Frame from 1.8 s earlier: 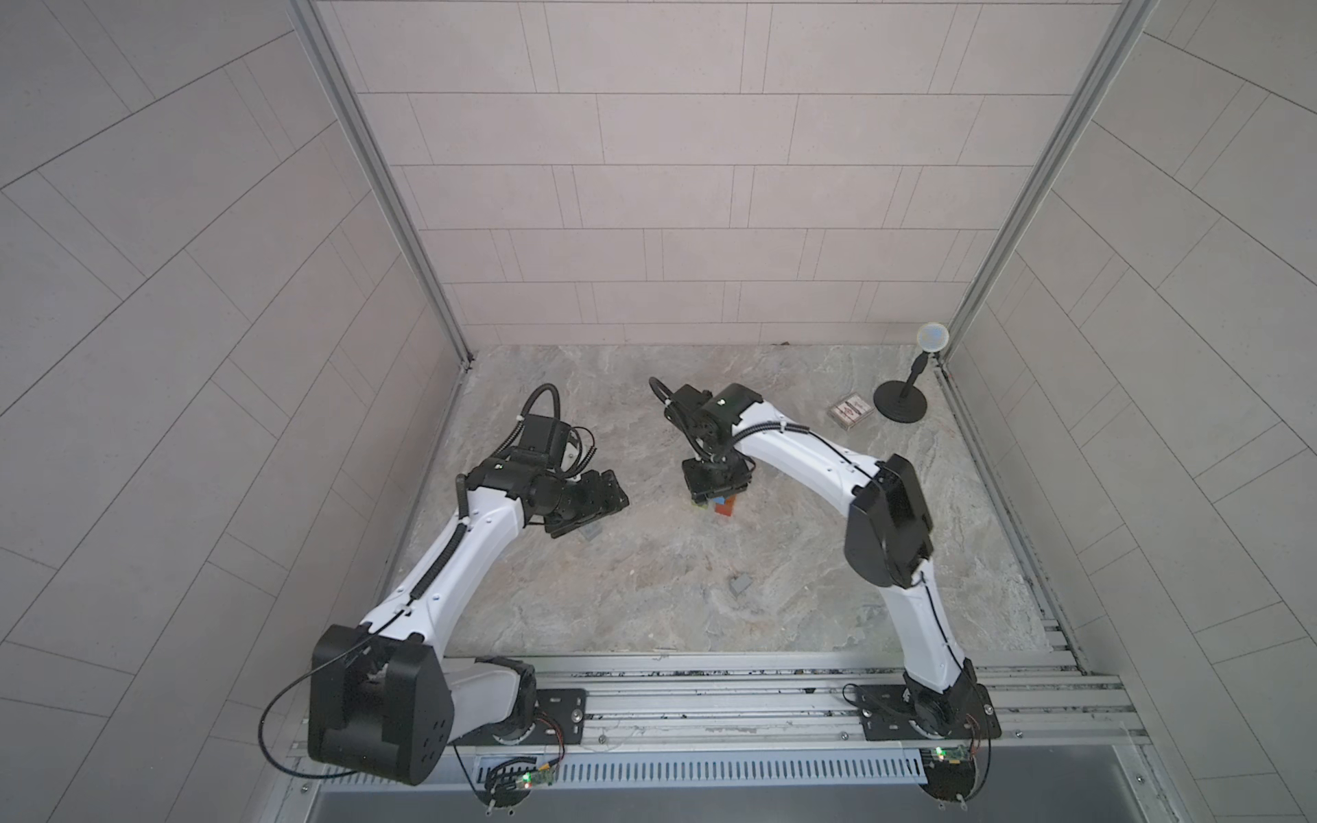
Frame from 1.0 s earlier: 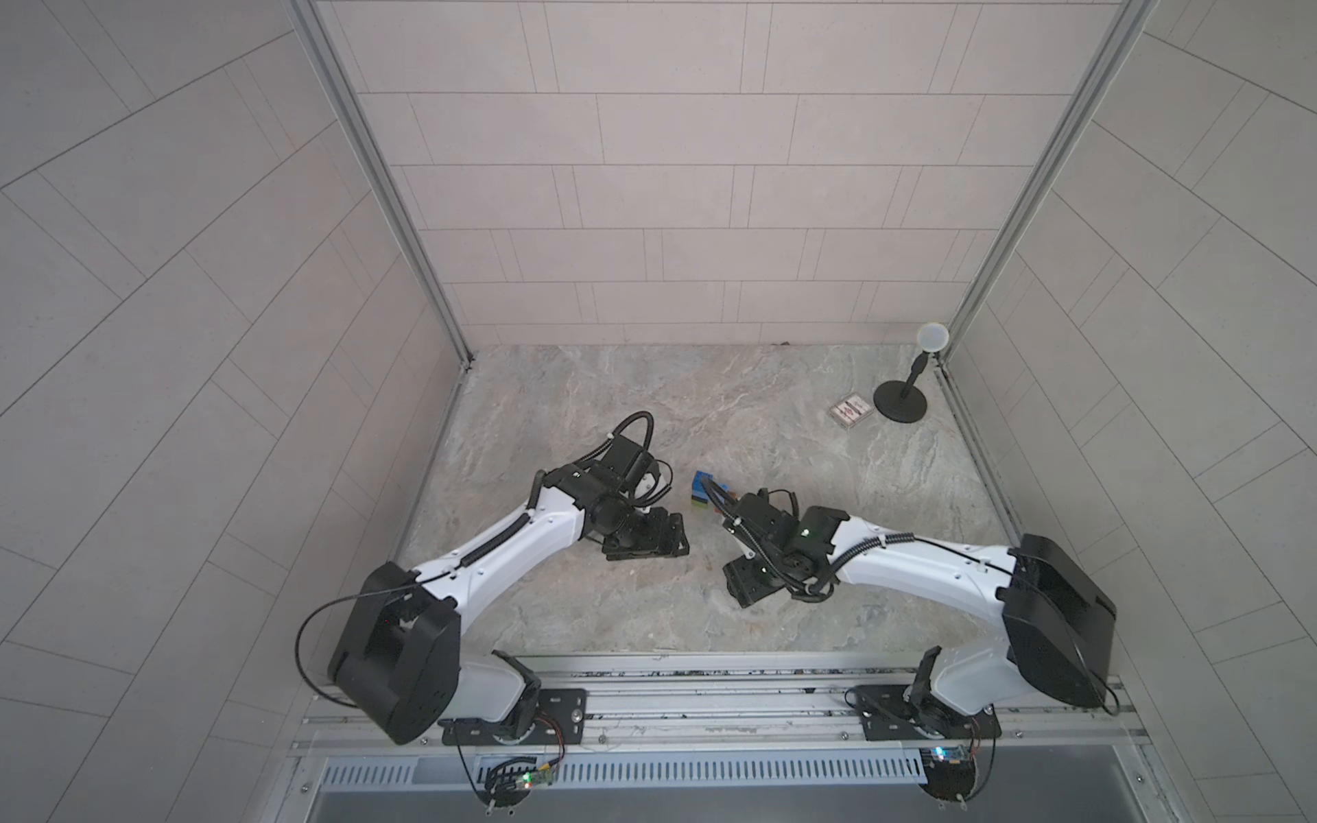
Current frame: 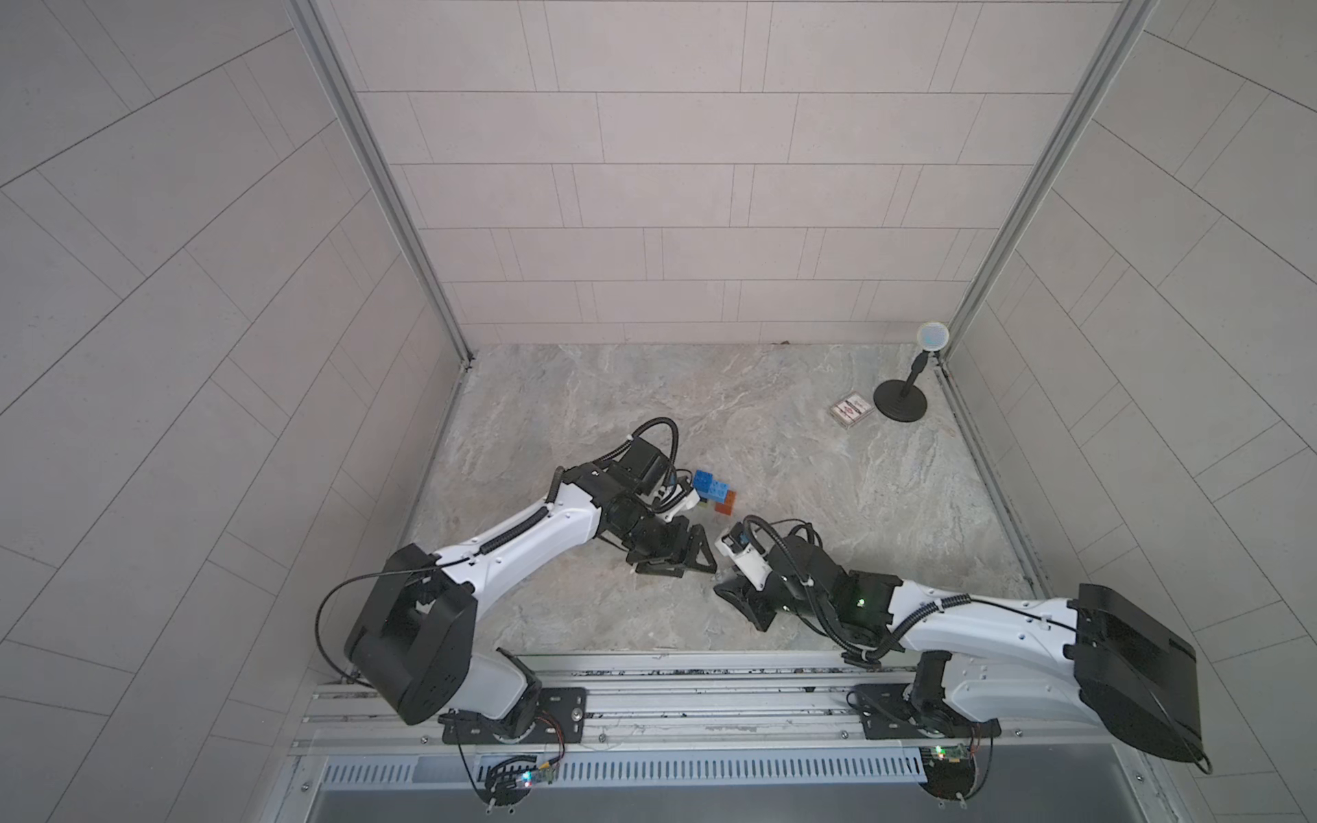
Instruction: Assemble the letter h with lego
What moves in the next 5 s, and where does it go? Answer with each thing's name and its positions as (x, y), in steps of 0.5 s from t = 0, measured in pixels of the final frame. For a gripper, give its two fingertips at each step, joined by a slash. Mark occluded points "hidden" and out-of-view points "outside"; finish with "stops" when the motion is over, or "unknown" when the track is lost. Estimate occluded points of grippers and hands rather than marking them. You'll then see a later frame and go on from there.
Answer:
left gripper: (716, 570)/(702, 535) (725, 575)/(715, 544) (731, 581)/(725, 558) (695, 505)/(705, 489) (691, 473)/(712, 475) (690, 474)/(713, 477) (688, 475)/(714, 479) (687, 475)/(714, 479) (686, 479)/(714, 483) (689, 463)/(716, 466) (686, 469)/(713, 471)
right gripper: (716, 588)/(735, 605) (714, 590)/(733, 603) (714, 591)/(733, 603) (772, 495)/(784, 525) (775, 494)/(785, 512) (760, 496)/(771, 512) (746, 497)/(756, 512) stops

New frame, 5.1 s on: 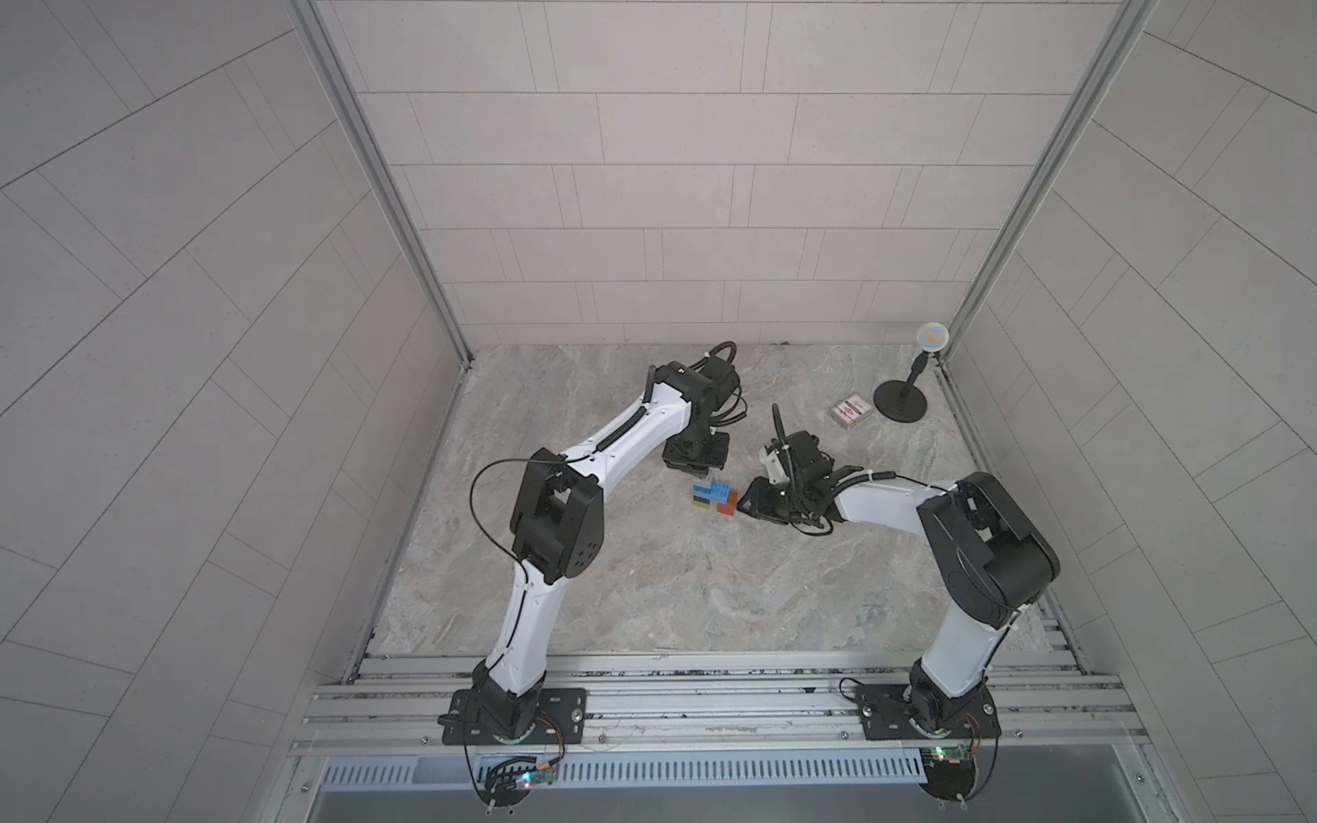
left gripper: (685, 471)/(712, 473) (686, 470)/(714, 472) (669, 473)/(702, 471) (602, 500)/(642, 484) (574, 539)/(619, 516) (572, 540)/(614, 513) (573, 542)/(610, 516) (577, 538)/(613, 516) (653, 475)/(683, 463) (685, 465)/(712, 463) (685, 469)/(712, 467)

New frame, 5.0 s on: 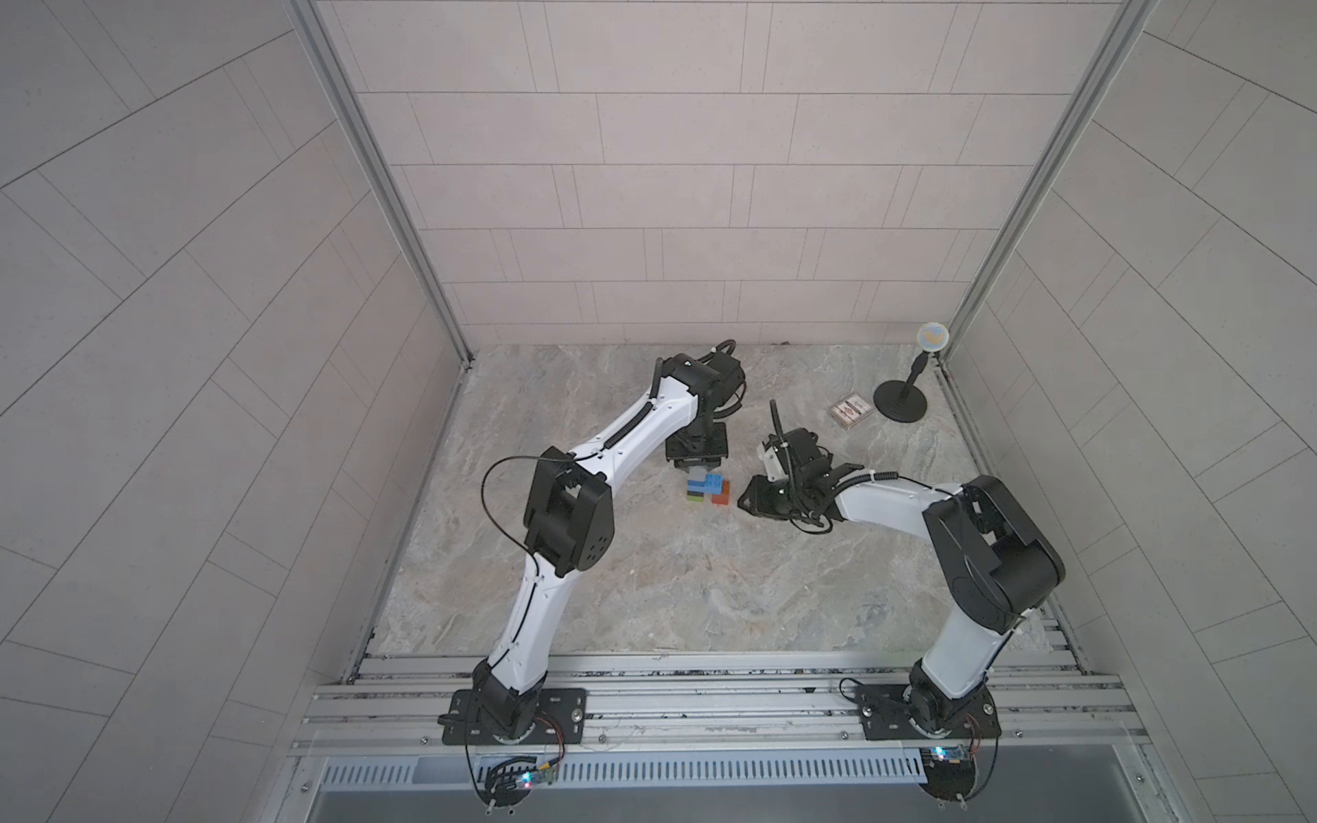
multicolored lego assembly: (708, 488) (708, 488) (708, 488) (708, 488) (708, 488) (709, 488) (710, 488) (707, 485) (698, 475) (685, 482) (685, 508)
left gripper: (685, 469)/(712, 467) (685, 468)/(714, 468) (680, 474)/(718, 472) (686, 454)/(713, 453) (686, 458)/(709, 458) (686, 454)/(714, 454) (666, 449)/(698, 445) (631, 450)/(664, 438) (630, 446)/(663, 432) (622, 446)/(655, 431) (607, 446)/(638, 428)
right gripper: (737, 498)/(747, 512) (737, 498)/(747, 512) (737, 498)/(747, 512) (737, 498)/(747, 512) (737, 498)/(747, 512) (738, 494)/(749, 511) (730, 497)/(744, 516) (713, 502)/(730, 522) (706, 490)/(720, 508) (698, 495)/(708, 509) (698, 516)/(708, 529)

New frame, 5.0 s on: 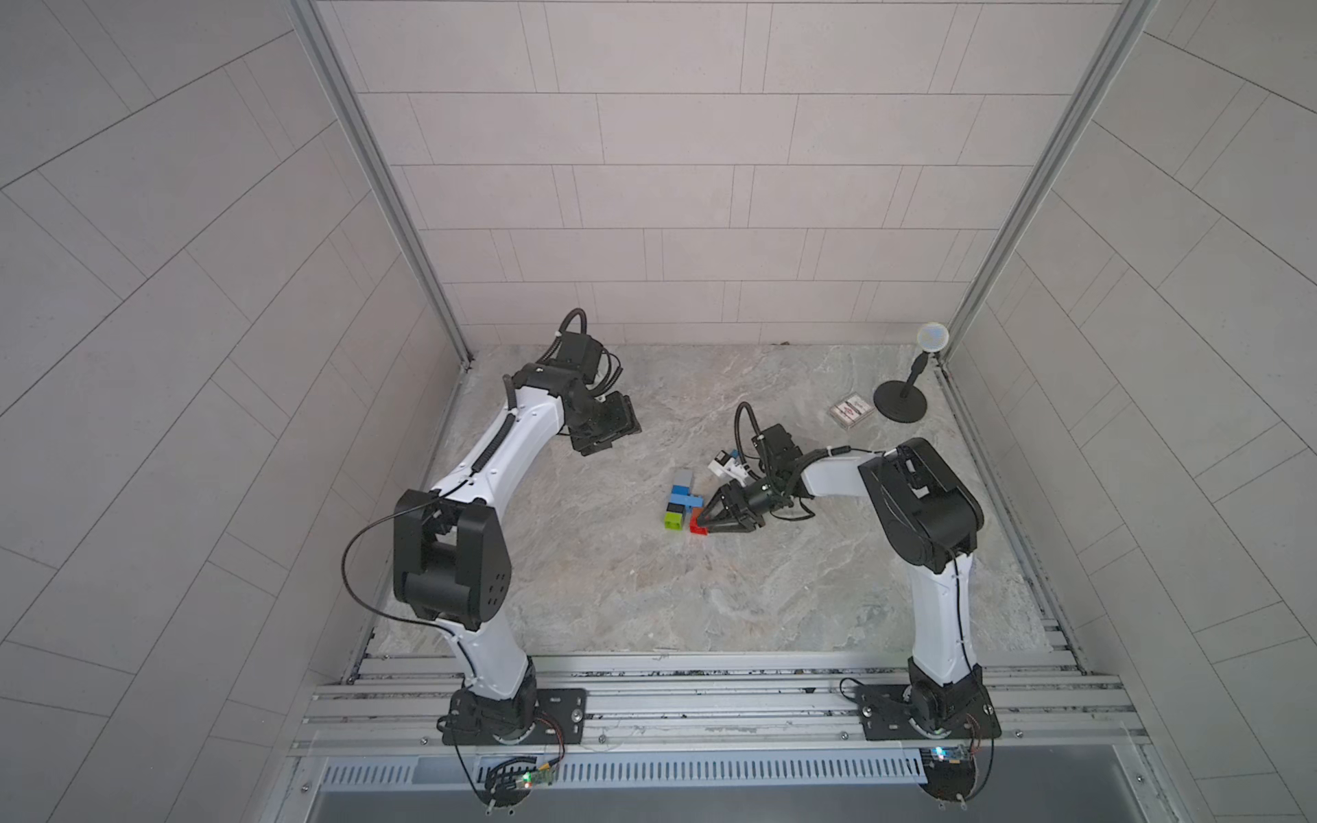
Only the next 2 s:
left gripper: (607, 446)/(638, 428) (600, 449)/(624, 428) (575, 459)/(567, 428) (559, 492)/(546, 469) (572, 500)/(566, 471)
right gripper: (698, 516)/(708, 529) (743, 494)/(760, 507) (856, 473)/(847, 501) (866, 479)/(859, 510) (852, 470)/(848, 501)

